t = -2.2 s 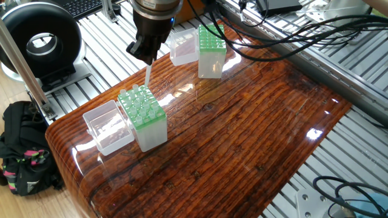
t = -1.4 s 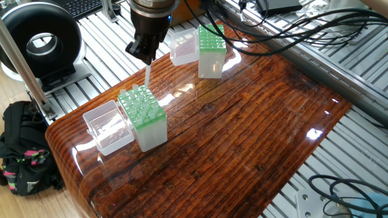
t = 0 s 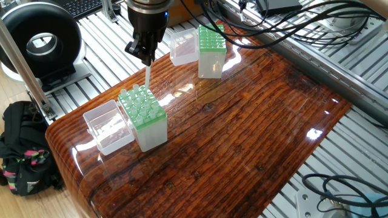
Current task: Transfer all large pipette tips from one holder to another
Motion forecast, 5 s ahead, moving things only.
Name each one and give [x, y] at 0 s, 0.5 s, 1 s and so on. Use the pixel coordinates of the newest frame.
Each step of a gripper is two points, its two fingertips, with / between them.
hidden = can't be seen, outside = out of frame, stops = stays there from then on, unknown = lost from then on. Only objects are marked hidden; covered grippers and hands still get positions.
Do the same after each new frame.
large translucent pipette tip: [147, 76] [146, 77] [144, 76] [144, 76] [144, 75] [145, 80] [144, 102] stops
gripper: [147, 64]/[149, 62] [144, 65]/[148, 60] [141, 64]/[146, 59] [140, 63]/[144, 57] [139, 62]/[143, 56] [137, 64]/[144, 55] [139, 63]/[144, 57] [153, 51]/[154, 51] [170, 49]/[171, 49] [184, 54]/[184, 54] [187, 55]/[187, 55]

